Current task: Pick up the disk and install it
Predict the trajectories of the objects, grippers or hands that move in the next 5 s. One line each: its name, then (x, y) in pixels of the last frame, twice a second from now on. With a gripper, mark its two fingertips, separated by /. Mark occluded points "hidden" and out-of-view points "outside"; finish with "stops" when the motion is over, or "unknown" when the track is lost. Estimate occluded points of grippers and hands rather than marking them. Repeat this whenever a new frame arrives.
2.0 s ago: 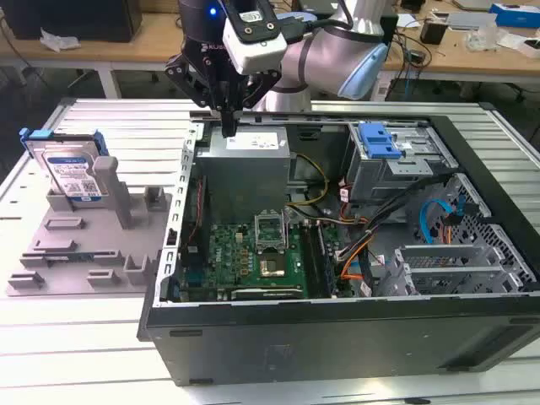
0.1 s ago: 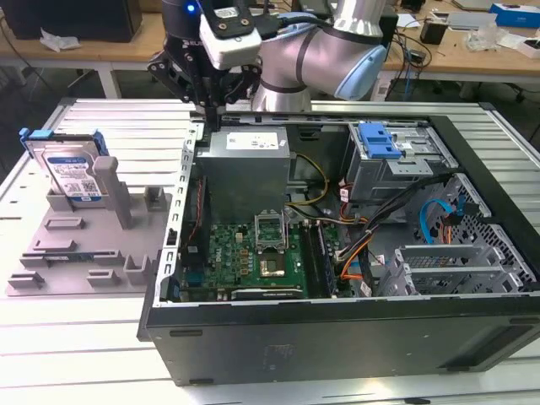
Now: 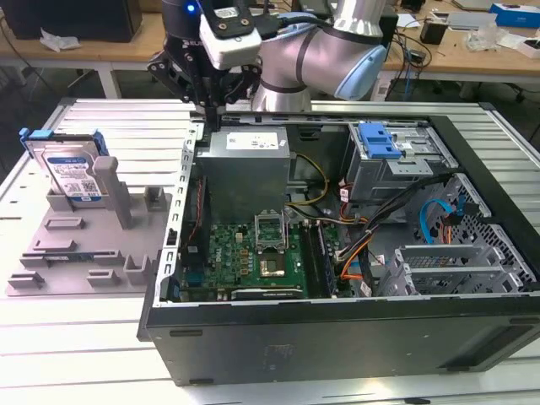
gripper: (213, 127)/(212, 127) (192, 122)/(191, 122) (168, 123)/(168, 123) (144, 122)/(144, 122) (124, 120)/(124, 120) (102, 117)/(102, 117) (91, 113)/(91, 113) (74, 109)/(74, 109) (58, 109)/(57, 109) stops

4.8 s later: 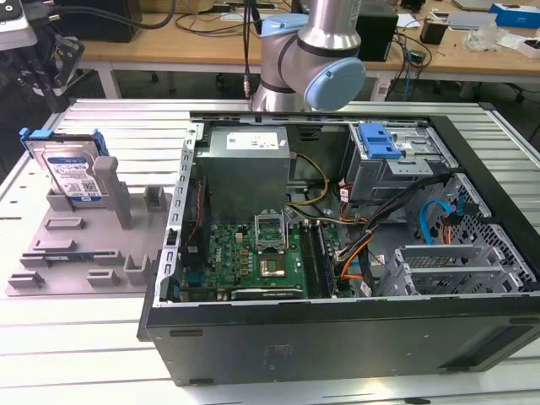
gripper: (58, 109)/(57, 109) (58, 109)/(57, 109) (58, 109)/(57, 109) (57, 109)/(57, 109) (57, 109)/(56, 109) (56, 109)/(55, 109) (60, 109)/(49, 110) (65, 106)/(40, 112) (64, 106)/(40, 113) stops

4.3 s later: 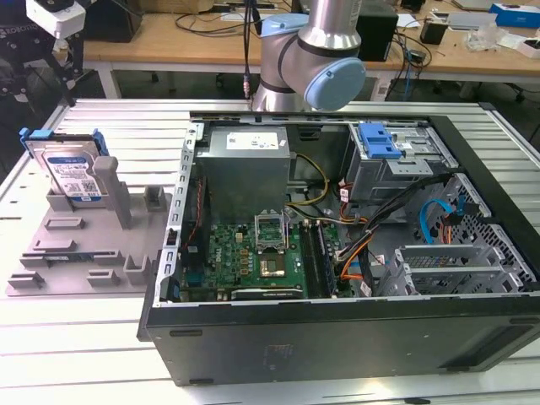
gripper: (65, 104)/(36, 114) (64, 104)/(36, 114) (62, 104)/(36, 116) (61, 104)/(36, 117) (59, 104)/(37, 118) (57, 105)/(38, 120) (57, 105)/(39, 120) stops

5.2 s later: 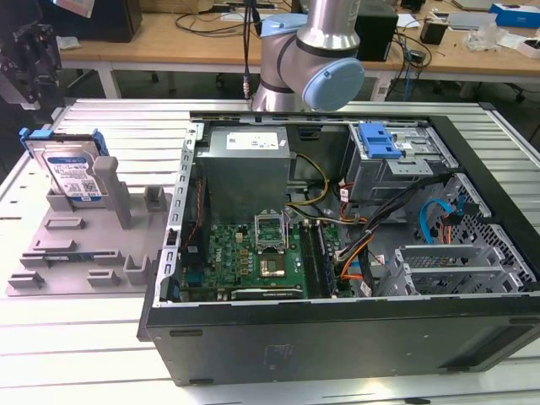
gripper: (53, 107)/(41, 122) (52, 107)/(40, 122) (46, 107)/(34, 123) (41, 111)/(31, 126) (41, 112)/(31, 128) (42, 115)/(33, 130) (44, 117)/(34, 133) (45, 121)/(35, 136) (45, 122)/(35, 138) (45, 125)/(35, 141) (46, 128)/(37, 144)

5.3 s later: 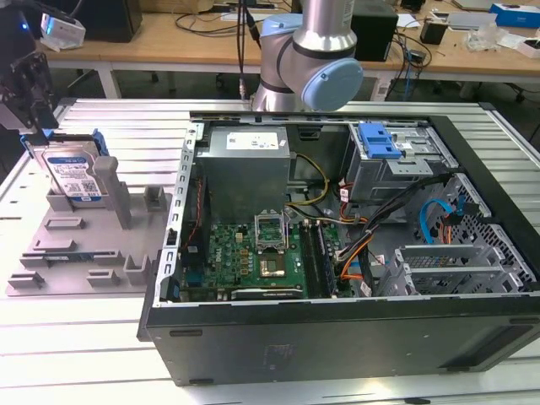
gripper: (46, 129)/(37, 145) (47, 132)/(38, 148) (48, 134)/(39, 150) (49, 136)/(40, 152) (50, 137)/(41, 153) (50, 138)/(41, 154) stops

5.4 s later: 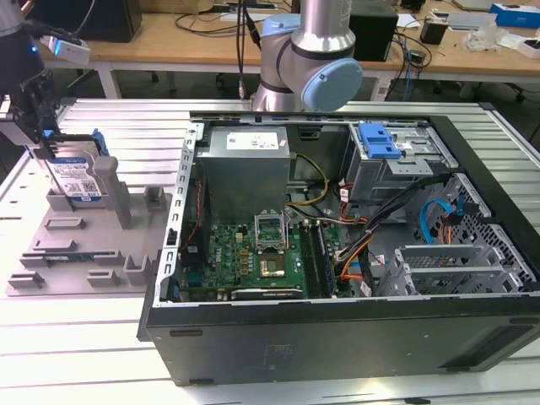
hard disk in blue caddy: (73, 169) (73, 169) (73, 169) (73, 169) (74, 168) (74, 168) (74, 168) (74, 168) (72, 163) (68, 156) (60, 142)
gripper: (52, 143)/(44, 159) (53, 144)/(44, 160) (53, 145)/(45, 160) (52, 147)/(46, 159) (52, 147)/(46, 159) (52, 148)/(47, 159) (52, 148)/(47, 159) (52, 148)/(47, 159) (49, 142)/(43, 153) (45, 133)/(39, 144) (37, 118)/(30, 129)

